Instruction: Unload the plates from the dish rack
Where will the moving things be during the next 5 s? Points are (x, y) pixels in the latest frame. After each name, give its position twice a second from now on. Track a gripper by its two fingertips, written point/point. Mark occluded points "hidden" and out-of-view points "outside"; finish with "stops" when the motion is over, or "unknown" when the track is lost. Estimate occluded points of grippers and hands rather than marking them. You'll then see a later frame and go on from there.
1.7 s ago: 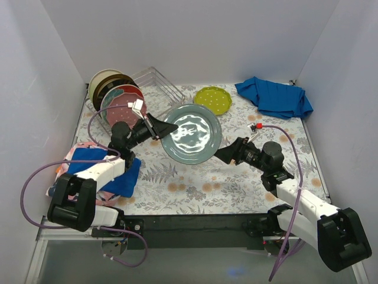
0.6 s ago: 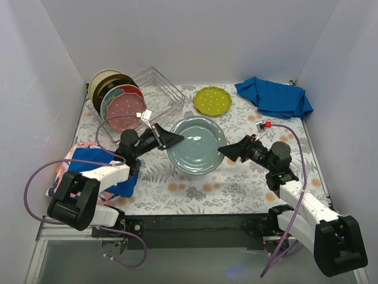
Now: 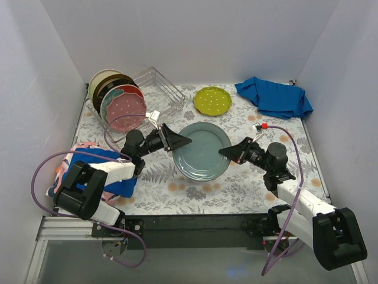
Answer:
grey-green plate: (202, 151) (229, 150) (256, 148) (279, 146) (282, 143) (281, 141) (281, 141) (277, 137) (271, 133) stops
robot's left gripper: (189, 140)/(191, 139) (182, 134)/(190, 132) (180, 138)/(193, 136) (176, 139)/(188, 137) (174, 137)/(187, 136) (174, 138)/(187, 137) (175, 138)/(187, 137) (175, 138)/(187, 138) (174, 136)/(186, 136) (172, 102)/(186, 102) (132, 92)/(148, 96)
robot's right gripper: (220, 149)/(220, 149) (247, 146)/(247, 146) (278, 153)/(278, 153) (289, 157)/(289, 157) (291, 153)/(291, 153) (292, 144)/(291, 154) (299, 143)/(300, 158) (271, 132)/(281, 142) (240, 137)/(251, 139) (224, 150)/(234, 149) (224, 149)/(233, 147)

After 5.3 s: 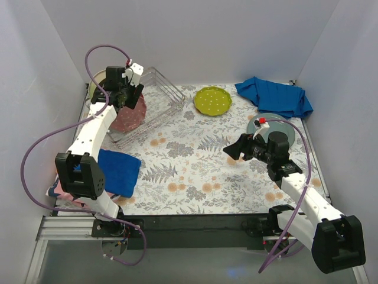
robot's left gripper: (119, 94)/(132, 101) (108, 100)/(118, 106) (112, 101)/(122, 107) (115, 102)/(125, 108) (122, 101)/(131, 107) (123, 97)/(128, 102) (127, 98)/(132, 103) stops

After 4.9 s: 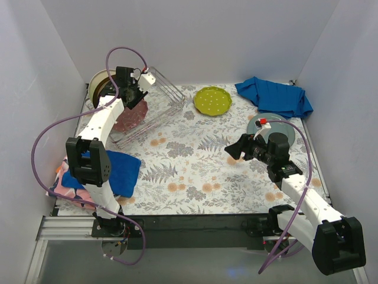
robot's left gripper: (128, 99)/(134, 104) (127, 99)/(133, 105) (126, 99)/(131, 104) (126, 99)/(130, 104) (125, 99)/(129, 103) (126, 99)/(129, 103) (126, 98)/(129, 103) (126, 98)/(129, 103) (125, 99)/(129, 104) (124, 99)/(128, 104) (122, 97)/(126, 102)

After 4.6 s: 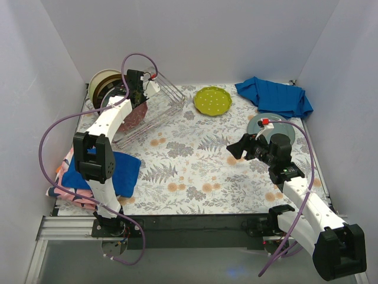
pink polka-dot plate: (131, 115) (131, 114) (131, 114) (131, 114) (133, 112) (135, 109) (138, 107) (140, 105) (141, 103) (143, 100) (148, 98)
robot's left gripper: (124, 98)/(128, 104) (122, 96)/(125, 101) (122, 97)/(123, 98) (122, 95)/(123, 97) (124, 92)/(125, 94) (127, 90)/(128, 91) (128, 88)/(129, 89) (130, 87)/(131, 89) (130, 85)/(131, 86) (131, 81)/(132, 82) (134, 79)/(135, 80)

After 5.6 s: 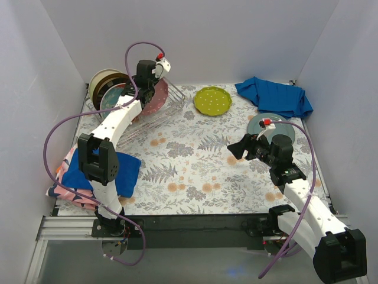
pink polka-dot plate: (151, 98) (153, 94) (156, 82) (169, 88) (186, 102) (198, 113) (198, 119) (199, 125) (204, 129) (216, 121) (222, 101)
robot's left gripper: (137, 80)/(139, 81) (139, 78)/(140, 79) (138, 67)/(140, 68) (152, 73)/(154, 74) (170, 88)/(172, 89) (180, 99)/(182, 99) (182, 108)/(183, 108) (183, 111)/(185, 112) (179, 106)/(193, 111) (183, 125)/(199, 128) (190, 152)/(206, 161)
robot's right gripper: (228, 146)/(239, 143) (228, 147)/(239, 144) (227, 144)/(237, 142) (224, 142)/(233, 141) (218, 130)/(226, 130) (214, 120)/(223, 120) (214, 121)/(220, 120) (215, 123)/(217, 123) (219, 131)/(220, 131) (236, 123)/(237, 123) (238, 100)/(239, 101)

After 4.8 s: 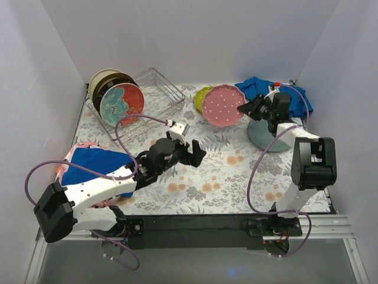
pink polka-dot plate: (224, 106) (219, 95) (214, 96) stops
robot's left gripper: (189, 144)/(205, 151) (182, 149)/(199, 158) (160, 144)/(177, 150) (163, 145)/(181, 151) (163, 145)/(181, 151) (166, 146)/(183, 153) (166, 146)/(184, 153) (168, 147)/(185, 154) (169, 147)/(187, 155) (176, 146)/(194, 155) (190, 124)/(211, 132)
robot's right gripper: (239, 107)/(240, 108) (231, 96)/(232, 97) (228, 95)/(229, 96) (227, 96)/(228, 97) (227, 96)/(228, 98) (233, 97)/(237, 99) (234, 97)/(234, 97) (234, 97)/(234, 97) (234, 96)/(240, 100) (234, 101)/(247, 107) (221, 145)/(233, 147)

